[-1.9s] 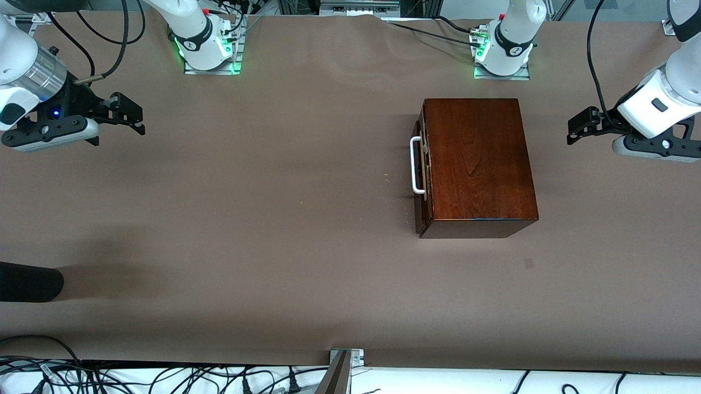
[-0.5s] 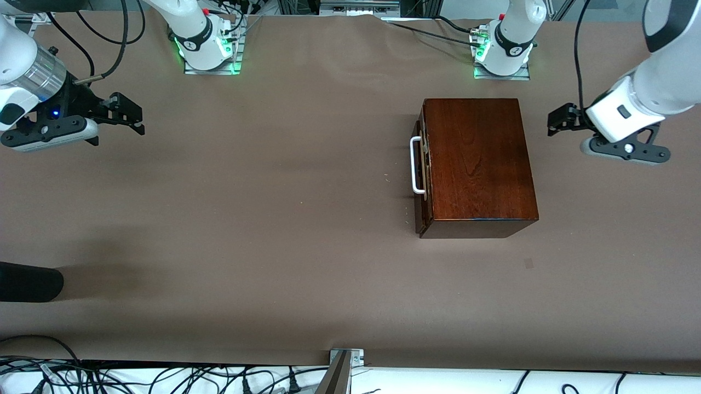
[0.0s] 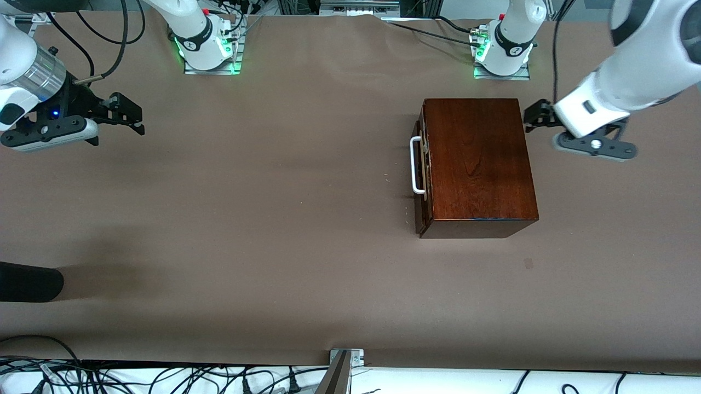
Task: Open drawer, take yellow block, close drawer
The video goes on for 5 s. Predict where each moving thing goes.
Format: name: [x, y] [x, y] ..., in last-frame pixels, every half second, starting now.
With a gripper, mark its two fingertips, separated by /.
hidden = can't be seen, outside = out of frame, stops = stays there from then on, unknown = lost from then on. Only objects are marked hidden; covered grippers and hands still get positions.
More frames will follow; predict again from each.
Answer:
wooden drawer with white handle: [469, 166] [469, 166] [469, 166] [469, 166] [469, 166] [469, 166] [469, 166] [465, 166] [457, 166] [447, 166] [440, 166]
yellow block: hidden hidden hidden hidden hidden hidden hidden hidden [428, 152] [420, 152] [412, 152]
robot's left gripper: [530, 126]/[572, 134] [449, 142]/[488, 145] [397, 147]/[432, 147] [392, 153]/[424, 152] [392, 157]/[422, 156] [390, 157]/[420, 157] [389, 159]/[418, 158] [383, 162]/[411, 160] [373, 163]/[402, 161] [363, 162]/[392, 160] [357, 162]/[386, 160]

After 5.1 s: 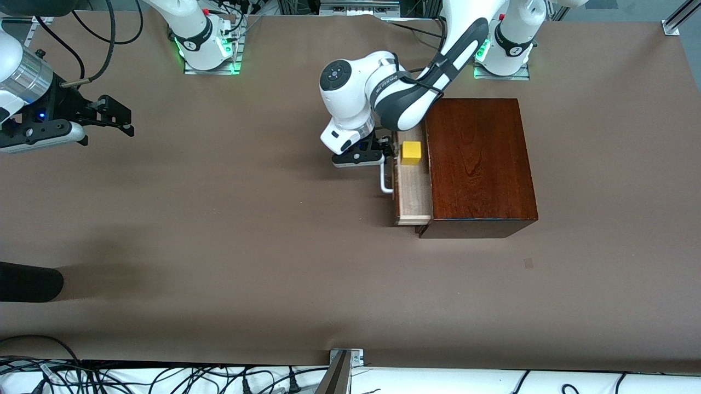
robot's left gripper: [356, 161]/[385, 158] [363, 143]/[395, 142] [444, 149]/[487, 154] [522, 153]/[566, 159] [567, 143]/[613, 143] [566, 141]/[610, 141] [565, 138]/[609, 138] stops
robot's right gripper: [89, 142]/[131, 134] [90, 143]/[132, 135] [90, 143]/[132, 135] [110, 150]/[150, 140] [201, 146]/[234, 122] [326, 124]/[343, 95] [392, 142]/[398, 114] [400, 150]/[401, 122] [402, 160]/[403, 133] [408, 163]/[408, 137] [407, 164]/[406, 146]

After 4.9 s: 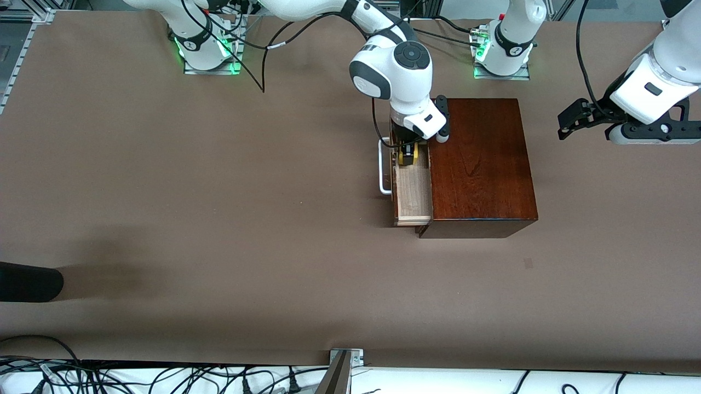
wooden drawer with white handle: [436, 166] [436, 166] [436, 166] [436, 166] [436, 166] [436, 166] [436, 166] [436, 166] [447, 166] [461, 166] [469, 166]
yellow block: [409, 153] [410, 152] [410, 133] [367, 124] [269, 161] [182, 195] [189, 197] [201, 194] stops
robot's left gripper: [563, 133]/[608, 133] [563, 133]/[607, 133] [563, 133]/[607, 133] [559, 131]/[604, 132] [515, 103]/[557, 116] [420, 88]/[448, 114] [367, 115]/[382, 146] [373, 133]/[373, 163] [384, 137]/[383, 167] [409, 136]/[411, 167] [408, 136]/[411, 168]
robot's right gripper: [407, 165]/[406, 144] [408, 163]/[407, 148] [410, 145]/[411, 129] [361, 136]/[367, 117] [221, 204]/[239, 186] [175, 206]/[194, 194] [175, 201]/[192, 194] [194, 197]/[210, 194] [195, 197]/[212, 195] [173, 200]/[204, 195] [128, 172]/[168, 165]

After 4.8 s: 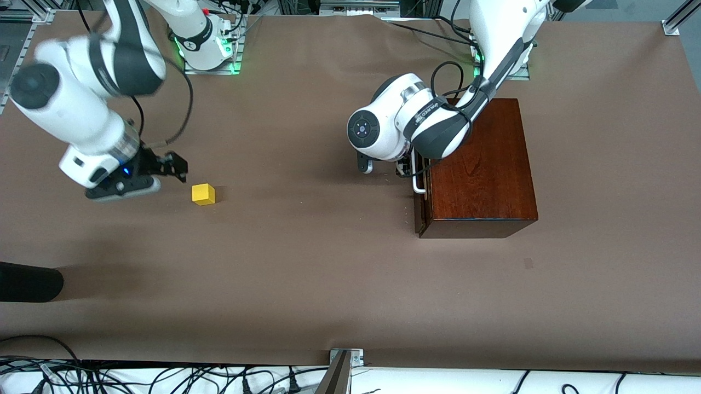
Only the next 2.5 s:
robot's left gripper: [409, 136]/[411, 167] [433, 132]/[442, 167] [535, 151]/[566, 186] [563, 161]/[609, 181] [576, 129]/[622, 135] [568, 126]/[613, 131]
robot's right gripper: [144, 186]/[181, 179] [104, 152]/[145, 146] [97, 152]/[138, 146] [86, 152]/[130, 147] stops

